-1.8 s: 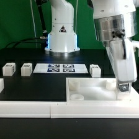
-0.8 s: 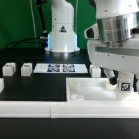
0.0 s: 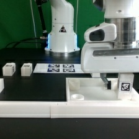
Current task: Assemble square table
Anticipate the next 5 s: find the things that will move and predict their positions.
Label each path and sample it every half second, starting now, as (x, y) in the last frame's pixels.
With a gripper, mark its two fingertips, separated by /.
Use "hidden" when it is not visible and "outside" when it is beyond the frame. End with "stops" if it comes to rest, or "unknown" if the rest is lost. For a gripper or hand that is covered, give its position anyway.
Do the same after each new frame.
white square tabletop: (99, 91) (99, 91) (98, 91) (98, 91) (99, 89) (98, 88) (98, 90) stops
gripper: (112, 89)/outside (119, 88)/(131, 89) (119, 87)/(129, 90) (121, 87)/(127, 91) (124, 86)/(125, 91) (125, 86)/(123, 91) (125, 84)/(123, 95) (133, 63)/(136, 72) (132, 65)/(136, 74) (132, 65)/(136, 74) (132, 64)/(137, 73)

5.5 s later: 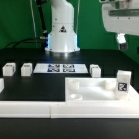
gripper: (125, 50)/outside (121, 55)/outside (114, 62)/(138, 62) (102, 69)/(124, 68) (101, 69)/(123, 68) (94, 71)/(114, 69) (94, 70)/(113, 68) (90, 70)/(108, 69) (89, 70)/(107, 69) (87, 71)/(104, 71) (91, 71)/(99, 71)

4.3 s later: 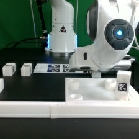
white table leg with marker tags: (95, 71) (95, 71) (95, 69) (93, 64) (85, 51) (76, 54) (73, 55) (71, 56) (71, 59) (74, 61) (81, 64)
gripper: (87, 71)/(104, 71) (91, 71)/(99, 71) (91, 71)/(99, 71) (89, 64)/(97, 63) (82, 51)/(91, 50) (73, 54)/(82, 52) (69, 52)/(79, 51) (61, 49)/(72, 50) (53, 48)/(65, 50) (74, 57)/(86, 58) (75, 59)/(88, 59)

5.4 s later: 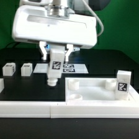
white table leg with marker tags: (55, 67) (66, 68) (75, 77) (77, 80) (77, 81) stops
gripper: (50, 62)/(62, 63) (57, 66)/(69, 66) (67, 72)/(79, 72) (70, 76)/(82, 76) (71, 80)/(83, 80) (68, 80)/(87, 80) (64, 80)/(90, 80) (64, 80)/(91, 80) (63, 79)/(90, 77) (72, 80)/(99, 75) (66, 79)/(93, 74)

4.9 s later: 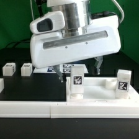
white table leg with marker tags: (77, 82) (77, 82) (77, 82) (77, 82) (78, 82) (77, 82) (78, 83) (80, 84) (78, 84) stops
gripper: (66, 81)/(93, 75) (65, 79)/(92, 74) (67, 79)/(95, 76) (65, 81)/(92, 78) (70, 80)/(86, 79) (71, 80)/(83, 80) (72, 82)/(79, 84) (80, 80)/(82, 85) (76, 78)/(94, 83) (72, 80)/(96, 81) (65, 84)/(93, 81)

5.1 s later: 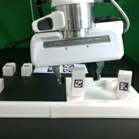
white table leg with marker tags: (78, 84) (78, 84) (81, 84) (79, 85) (78, 85) stops
gripper: (66, 83)/(93, 81) (71, 82)/(84, 82) (72, 81)/(77, 84) (77, 80)/(77, 84) (70, 80)/(89, 85) (64, 82)/(91, 82) (72, 82)/(84, 83) (73, 82)/(81, 84) (76, 81)/(77, 85) (70, 80)/(79, 85) (64, 81)/(87, 83)

